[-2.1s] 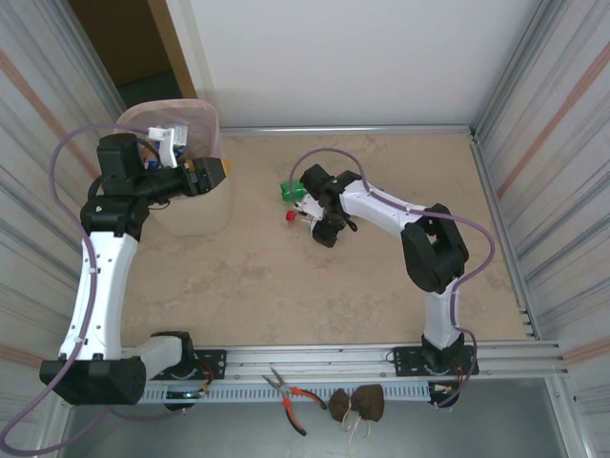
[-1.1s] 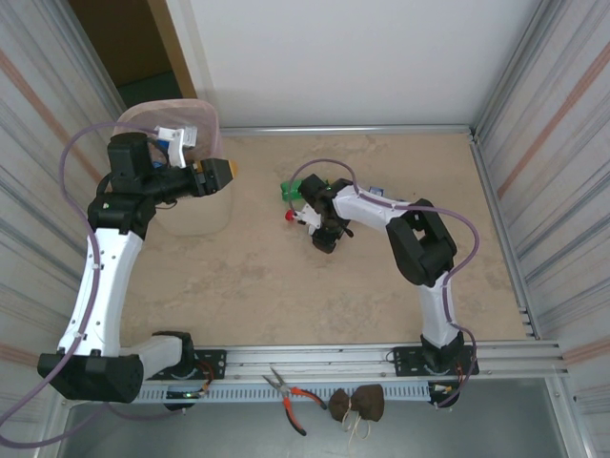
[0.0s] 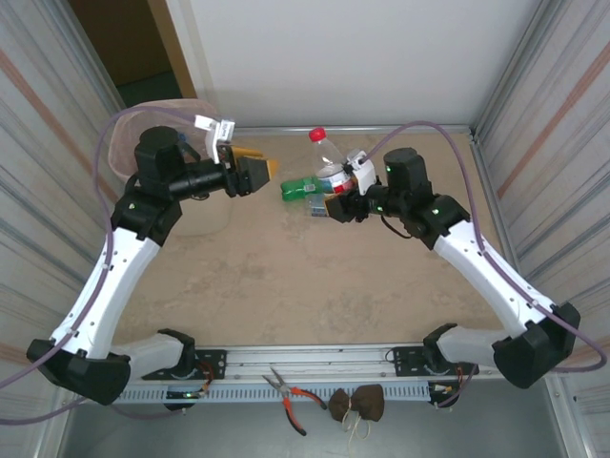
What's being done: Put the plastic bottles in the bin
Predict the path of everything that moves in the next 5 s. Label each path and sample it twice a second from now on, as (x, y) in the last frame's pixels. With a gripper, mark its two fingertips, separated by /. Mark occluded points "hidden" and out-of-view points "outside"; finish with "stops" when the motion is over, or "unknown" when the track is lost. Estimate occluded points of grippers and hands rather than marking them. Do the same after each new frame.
clear bottle with red cap: (332, 165) (336, 166) (334, 175) (336, 184) (337, 186) (326, 173) (249, 140) (156, 103) (136, 127) (127, 145) (132, 155)
robot's left gripper: (263, 156)/(277, 165) (299, 160)/(309, 180) (330, 168)/(331, 202) (343, 185)/(339, 214) (345, 189)/(341, 214) (338, 179)/(339, 204) (245, 125)/(261, 138) (154, 109)/(175, 111) (120, 131)/(144, 133) (119, 140)/(141, 143) (122, 149)/(145, 152)
robot's right gripper: (324, 200)/(337, 188) (325, 192)/(334, 176) (321, 213)/(323, 193) (323, 223)/(323, 201) (325, 226)/(326, 201) (331, 227)/(337, 193) (337, 225)/(349, 192) (332, 221)/(344, 188) stops

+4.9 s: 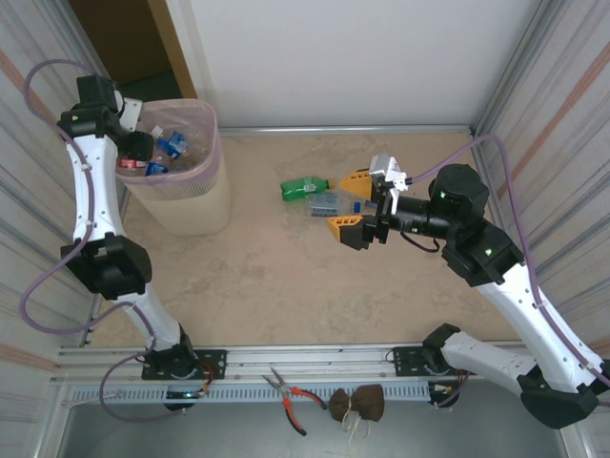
round clear bottle with blue label: (379, 201) (379, 201) (379, 201) (379, 201) (379, 201) (379, 201) (379, 201) (379, 201) (378, 200) (376, 198) (377, 177)
robot's left gripper: (122, 148)/(145, 151) (131, 154)/(159, 158) (127, 136)/(153, 139) (143, 153)/(156, 154) (146, 148)/(161, 150) (152, 134)/(169, 134) (179, 144)/(194, 144) (201, 149)/(215, 150) (211, 150)/(225, 151) (220, 156)/(234, 157) (225, 154)/(238, 155)
robot's right gripper: (330, 218)/(341, 185) (332, 219)/(343, 186) (335, 221)/(347, 186) (334, 219)/(347, 186) (335, 201)/(355, 177) (352, 177)/(378, 168) (366, 180)/(388, 173) (375, 205)/(392, 193) (375, 203)/(390, 191) (378, 216)/(391, 207) (382, 212)/(393, 205)

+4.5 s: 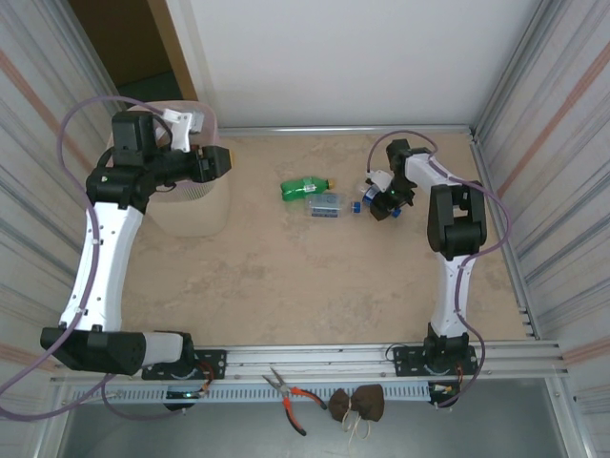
round clear bottle with blue label: (376, 198) (377, 177) (377, 156) (367, 131) (337, 150) (335, 153) (334, 156) (328, 154) (237, 113) (194, 119) (162, 124)
robot's left gripper: (221, 156)/(234, 157) (225, 154)/(238, 155) (248, 145)/(260, 149) (288, 141)/(298, 156) (314, 133)/(323, 158) (343, 153)/(342, 178) (343, 153)/(342, 173) (336, 152)/(338, 171) (238, 112)/(250, 120) (167, 120)/(176, 110) (166, 131)/(167, 117)
robot's right gripper: (378, 216)/(391, 207) (382, 211)/(393, 205) (378, 180)/(390, 175) (358, 158)/(366, 153) (331, 183)/(334, 172) (324, 191)/(325, 178) (326, 192)/(326, 178) (328, 196)/(334, 172) (337, 199)/(347, 173) stops

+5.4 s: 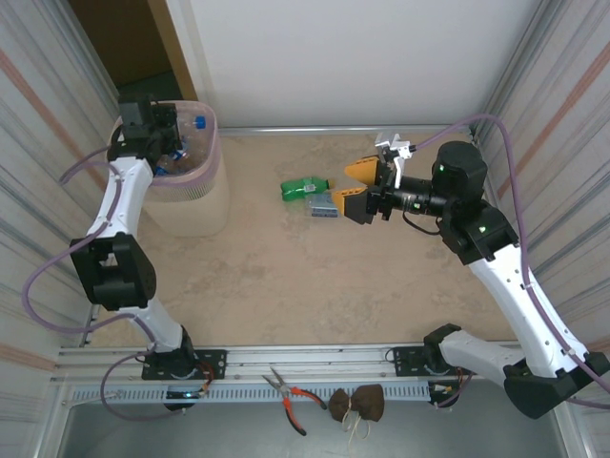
round clear bottle with blue label: (170, 121) (175, 120) (175, 121) (176, 131) (177, 146) (178, 149) stops
robot's left gripper: (177, 133)/(174, 112) (182, 136)/(176, 106) (159, 111)/(156, 87) (177, 94)/(178, 74) (179, 118)/(182, 98) (167, 114)/(174, 95) (169, 134)/(180, 119) (172, 134)/(182, 119) (159, 115)/(171, 100) (167, 142)/(180, 129) (175, 159)/(186, 145)
robot's right gripper: (335, 193)/(346, 171) (336, 192)/(348, 170) (336, 194)/(348, 171) (337, 196)/(349, 174) (338, 197)/(349, 174) (338, 196)/(351, 174) (338, 197)/(350, 175) (336, 193)/(351, 173) (331, 194)/(350, 177) (339, 215)/(349, 195) (338, 218)/(345, 197)

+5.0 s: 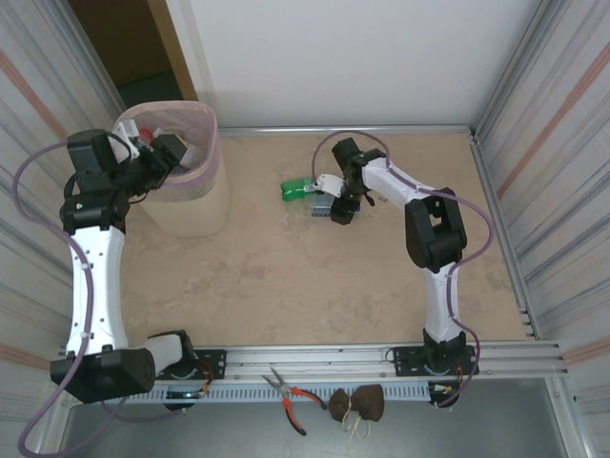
square clear bottle with blue cap: (331, 205) (328, 211) (329, 220) (322, 207) (311, 179) (309, 174) (309, 174) (306, 174) (300, 174) (264, 158) (178, 127)
green bottle: (306, 188) (306, 188) (307, 190) (308, 200) (310, 210) (310, 209) (310, 206) (308, 198) stops
robot's left gripper: (175, 160)/(186, 145) (174, 160)/(185, 146) (178, 163)/(188, 148) (196, 155)/(207, 145) (223, 152)/(237, 147) (265, 159)/(288, 158) (268, 156)/(293, 155) (271, 157)/(300, 157) (289, 166)/(307, 166) (259, 155)/(277, 154) (155, 115)/(176, 111)
robot's right gripper: (338, 218)/(345, 198) (334, 222)/(339, 205) (334, 233)/(338, 219) (327, 227)/(333, 215) (312, 206)/(319, 194) (303, 203)/(310, 190) (305, 200)/(313, 189) (301, 201)/(309, 190) (300, 202)/(308, 190) (301, 201)/(316, 174) (308, 198)/(324, 169)

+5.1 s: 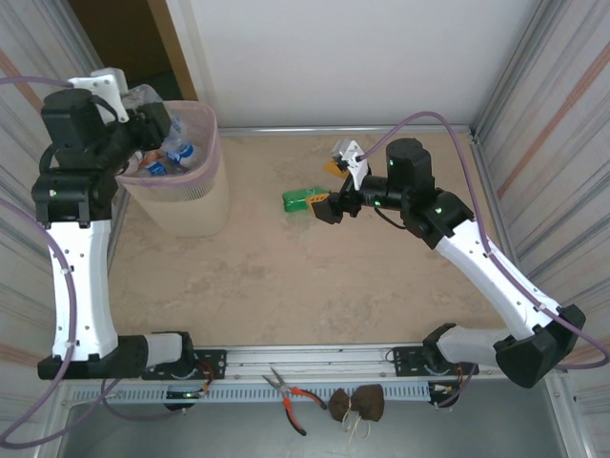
square clear bottle with blue cap: (160, 122) (143, 137) (152, 159) (157, 160) stops
robot's left gripper: (139, 113)/(162, 109) (123, 126)/(144, 121) (147, 153)/(165, 150) (152, 159)/(173, 157) (141, 159)/(173, 156) (156, 141)/(172, 140) (163, 161)/(175, 161) (161, 148)/(177, 148) (148, 145)/(166, 144) (145, 152)/(163, 151) (151, 154)/(168, 152)
robot's right gripper: (308, 198)/(324, 170) (308, 200)/(325, 172) (309, 201)/(325, 173) (309, 202)/(325, 174) (308, 203)/(324, 174) (308, 202)/(325, 174) (309, 201)/(326, 173) (308, 203)/(325, 176) (315, 201)/(324, 176) (314, 209)/(317, 184) (307, 211)/(307, 187)

